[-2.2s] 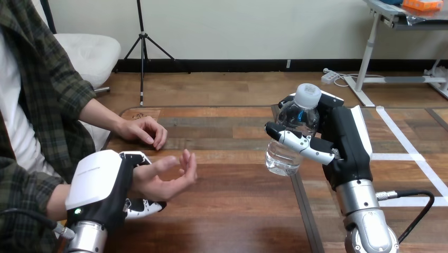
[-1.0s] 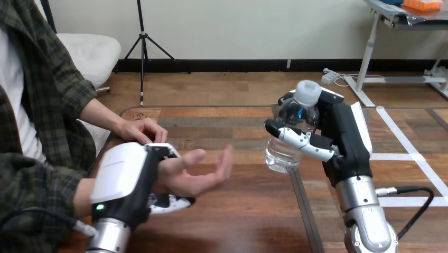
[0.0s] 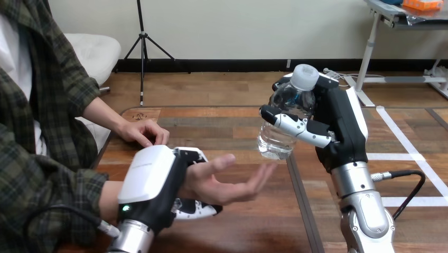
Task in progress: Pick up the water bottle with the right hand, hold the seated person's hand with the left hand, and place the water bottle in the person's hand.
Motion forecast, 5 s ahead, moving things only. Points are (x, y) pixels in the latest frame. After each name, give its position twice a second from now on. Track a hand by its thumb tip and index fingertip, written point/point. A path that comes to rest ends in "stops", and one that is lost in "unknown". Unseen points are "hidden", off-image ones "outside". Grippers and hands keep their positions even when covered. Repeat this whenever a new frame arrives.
clear water bottle with white cap: (288, 114) (286, 111) (280, 112) (276, 113) (275, 121) (275, 136) (275, 145) (274, 150) (273, 156) (271, 160) (271, 161)
left robot hand: (222, 209)/(208, 166) (230, 214)/(215, 169) (234, 217)/(220, 172) (237, 219)/(223, 173) (237, 220)/(223, 174) (237, 220)/(223, 174) (237, 221)/(224, 174) (238, 222)/(224, 174) (238, 223)/(225, 175) stops
right robot hand: (260, 110)/(273, 87) (258, 108)/(271, 85) (254, 110)/(264, 85) (251, 112)/(261, 86) (250, 120)/(259, 95) (249, 136)/(259, 110) (249, 147)/(258, 120) (248, 155)/(256, 127) (246, 163)/(255, 134) (245, 169)/(252, 138) (244, 171)/(250, 139)
human hand on the right: (234, 159)/(274, 164) (243, 162)/(282, 168) (248, 164)/(286, 170) (250, 165)/(288, 171) (250, 165)/(289, 172) (250, 164)/(289, 172) (249, 162)/(290, 175) (247, 160)/(291, 182) (245, 157)/(291, 189) (244, 154)/(290, 194) (245, 154)/(287, 196)

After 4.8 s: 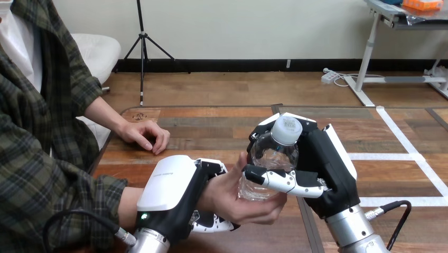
clear water bottle with white cap: (270, 161) (272, 161) (272, 161) (271, 162) (270, 162) (268, 161) (268, 159) (268, 157) (269, 161) (270, 167) (270, 177)
left robot hand: (239, 225)/(227, 175) (241, 226)/(229, 175) (242, 226)/(230, 176) (242, 227)/(230, 176) (242, 227)/(230, 177) (242, 227)/(230, 176) (242, 226)/(230, 174) (242, 226)/(232, 171) (249, 228)/(243, 156) (274, 241)/(259, 141) (283, 243)/(263, 133)
right robot hand: (244, 171)/(250, 138) (245, 172)/(251, 140) (244, 173)/(251, 140) (243, 175)/(250, 140) (241, 176)/(249, 140) (240, 176)/(246, 135) (238, 176)/(239, 127) (235, 175)/(231, 117) (233, 179)/(237, 98) (234, 181)/(244, 90) (235, 180)/(252, 82)
human hand on the right: (244, 152)/(286, 196) (246, 156)/(288, 197) (245, 157)/(287, 198) (245, 158)/(286, 198) (244, 159)/(285, 198) (242, 159)/(284, 197) (242, 157)/(283, 197) (243, 155)/(281, 196) (245, 157)/(282, 198) (247, 163)/(283, 200) (246, 172)/(283, 202)

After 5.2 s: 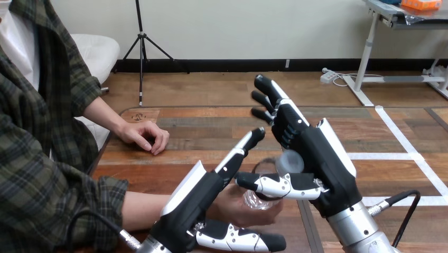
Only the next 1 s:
clear water bottle with white cap: (270, 182) (262, 189) (237, 173)
left robot hand: (286, 243)/(264, 130) (288, 236)/(266, 117) (273, 216)/(253, 103)
right robot hand: (236, 179)/(256, 78) (241, 171)/(263, 70) (249, 152)/(266, 66)
human hand on the right: (246, 176)/(283, 203) (246, 180)/(270, 212) (227, 175)/(246, 194)

